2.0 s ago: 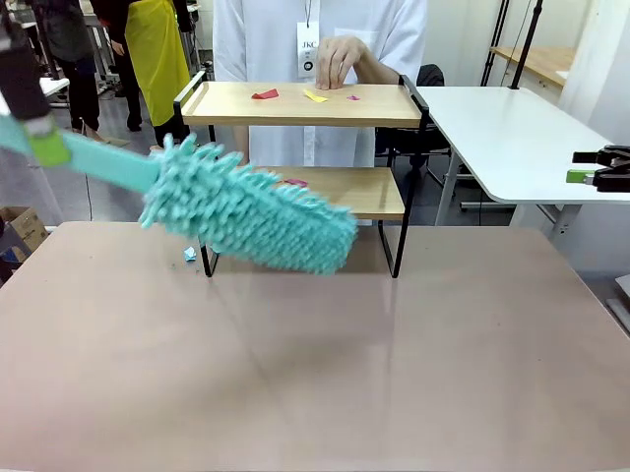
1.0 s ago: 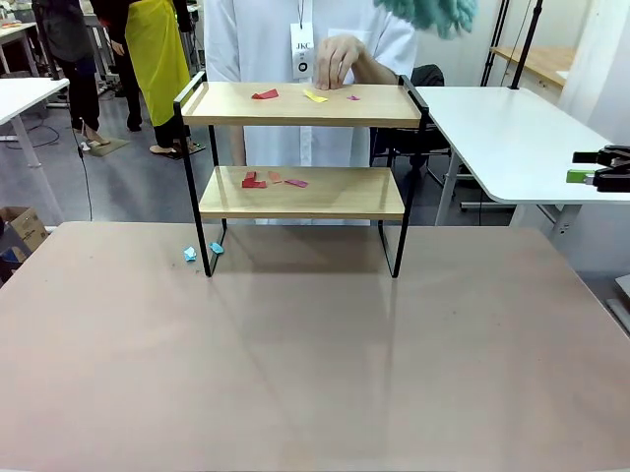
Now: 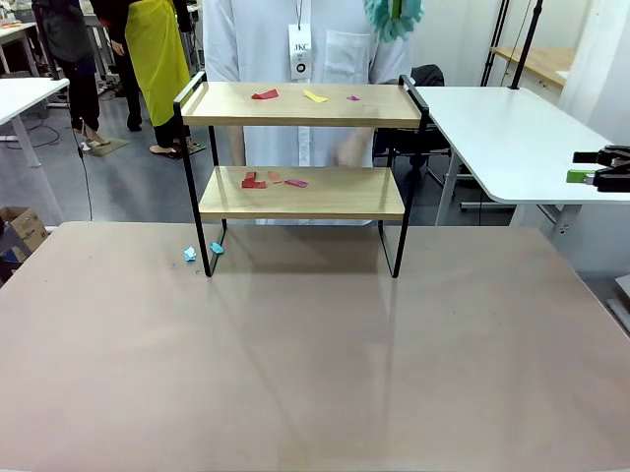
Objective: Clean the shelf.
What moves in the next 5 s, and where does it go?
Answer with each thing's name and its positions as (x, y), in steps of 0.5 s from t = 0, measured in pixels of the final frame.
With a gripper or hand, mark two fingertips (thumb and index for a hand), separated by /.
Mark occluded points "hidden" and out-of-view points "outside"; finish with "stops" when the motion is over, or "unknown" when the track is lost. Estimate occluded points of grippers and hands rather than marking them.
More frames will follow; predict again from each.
turquoise microfiber duster: (394, 10) (396, 38) (398, 66) (395, 82) (369, 80) (321, 79) (267, 81) (216, 82) (191, 54) (166, 26) (151, 6)
folded red paper scrap: (266, 94) (266, 94) (266, 94) (266, 94) (266, 94) (258, 95) (237, 96) (190, 101) (181, 156) (172, 210) (165, 254)
yellow paper scrap: (315, 96) (315, 96) (315, 96) (315, 96) (315, 96) (315, 96) hidden hidden hidden hidden (205, 235)
small pink paper scrap: (353, 97) (353, 97) (353, 97) (353, 97) (353, 97) hidden hidden hidden hidden hidden (198, 96)
robot's left gripper: (410, 16)/(399, 17) (416, 66)/(406, 66) (416, 106)/(405, 106) (414, 108)/(404, 108) (386, 99)/(376, 99) (329, 97)/(319, 97) (269, 100)/(260, 100) (214, 94)/(203, 94) (130, 22)/(117, 21) (132, 26)/(119, 25) outside

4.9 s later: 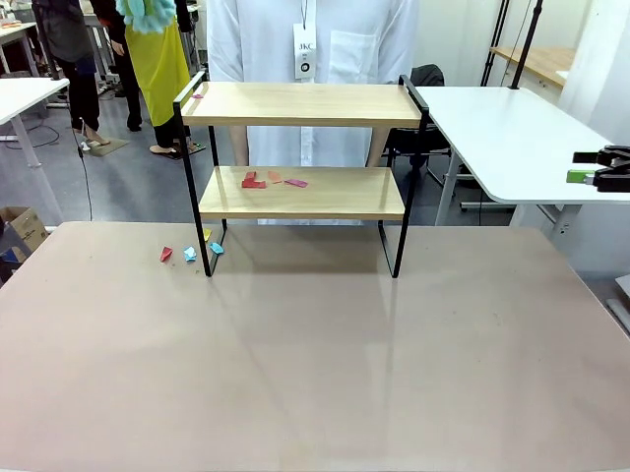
turquoise microfiber duster: (147, 4) (167, 16) (188, 27) (179, 128) (150, 218) (140, 249) (139, 253) (139, 253) (139, 253) (139, 253) (144, 252)
human hand: outside outside outside outside outside outside outside outside (304, 148)/(296, 150) (290, 163)/(283, 168) (288, 163)/(282, 168)
robot's left gripper: (147, 5)/(135, 5) outside (78, 7)/(72, 8) (39, 96)/(38, 94) (30, 176)/(31, 170) (38, 209)/(39, 204) stops

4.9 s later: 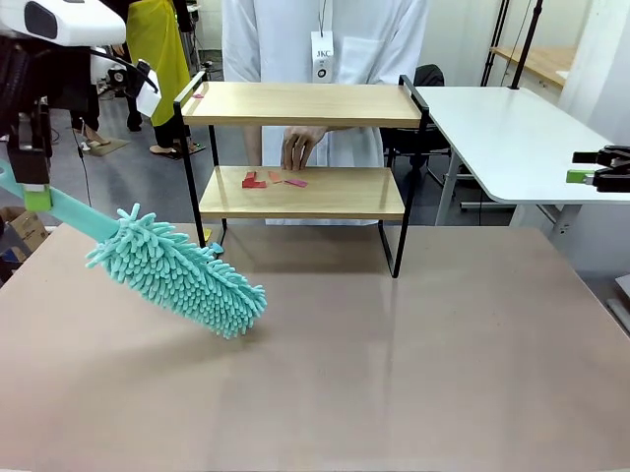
turquoise microfiber duster: (139, 253) (166, 248) (193, 243) (253, 218) (295, 191) (308, 173) (332, 171) (356, 180) (366, 185) (374, 190) (371, 195)
human hand: (288, 163)/(282, 168) (288, 163)/(282, 168) (288, 163)/(282, 168) (312, 147)/(313, 154) (330, 135)/(337, 144) outside outside outside outside outside outside
robot's left gripper: (39, 206)/(40, 200) (39, 206)/(40, 200) (72, 207)/(73, 202) (156, 204)/(154, 201) (235, 192)/(228, 191) (275, 179)/(265, 178) (331, 192)/(322, 190) (348, 200)/(339, 199) (380, 227)/(371, 226) (389, 232)/(380, 232) (385, 241)/(377, 241)

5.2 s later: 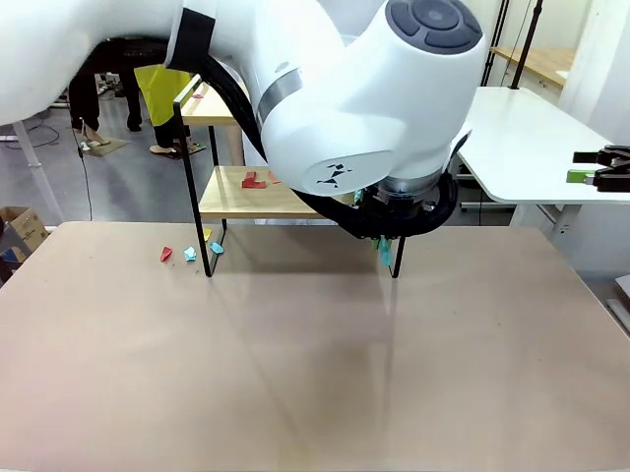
turquoise microfiber duster: (369, 197) (344, 197) (282, 201) (217, 196) (201, 190) (218, 183) (246, 175) (259, 189) (203, 210) (147, 232) (116, 249)
two-tier wooden shelf with black frame: (301, 167) (301, 167) (301, 167) (290, 169) stops
small pink paper scrap: (198, 96) hidden hidden hidden hidden hidden hidden hidden hidden hidden (182, 96)
red paper strip: (254, 184) (254, 184) (246, 185) (198, 231) (179, 250) (179, 250) (179, 250) (179, 250) hidden hidden hidden
small red paper scrap: (250, 176) (250, 176) hidden (154, 225) (154, 225) (155, 224) (155, 224) hidden hidden hidden hidden
orange paper scrap: (275, 177) hidden hidden hidden hidden (192, 237) stops
robot's left gripper: (385, 242)/(377, 242) (352, 241)/(344, 241) (286, 250)/(278, 250) (198, 248)/(190, 247) (196, 245)/(187, 244) (218, 227)/(209, 227) (222, 212)/(213, 211) (194, 221)/(188, 218) (131, 233)/(128, 230) (2, 210)/(2, 205) outside

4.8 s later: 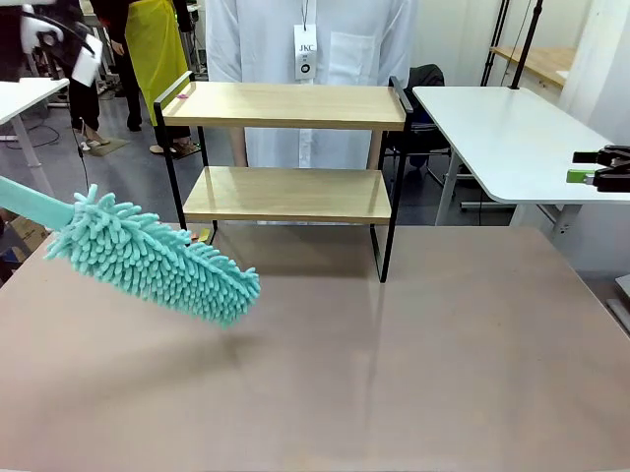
turquoise microfiber duster: (113, 245) (120, 256) (117, 252) (117, 251) (119, 251) (175, 246) (248, 238) (266, 244) (281, 247) (292, 249) (301, 250)
robot's left gripper: outside (2, 196)/(5, 191) outside outside outside (39, 210)/(41, 204) (127, 239)/(127, 235) (159, 261)/(159, 256) (176, 252)/(176, 248) (182, 265)/(182, 260) (180, 269)/(181, 264)
robot's right gripper: (573, 160)/(568, 175) (573, 160)/(568, 175) (573, 160)/(568, 175) (573, 160)/(568, 175) (574, 158)/(569, 174) (578, 92)/(596, 110) (518, 126)/(551, 143) (460, 174)/(480, 192) (465, 172)/(486, 189) (450, 200)/(469, 215) (422, 215)/(441, 233)

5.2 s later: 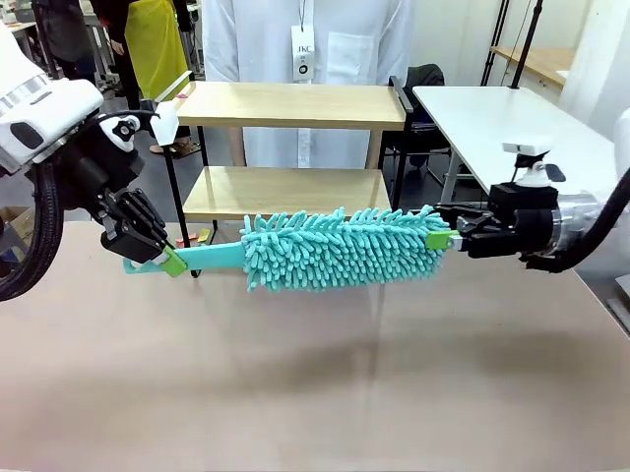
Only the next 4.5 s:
robot's left gripper: (180, 270)/(181, 265) (178, 269)/(179, 264) (178, 270)/(179, 264) (178, 270)/(179, 265) (178, 270)/(179, 265) (178, 270)/(179, 264) (178, 269)/(179, 264) (170, 272)/(175, 244) (105, 226)/(112, 200) (5, 224)/(25, 195)
robot's right gripper: (408, 221)/(425, 239) (380, 243)/(396, 263) (381, 248)/(396, 268) (386, 252)/(400, 271) (382, 260)/(384, 264) stops

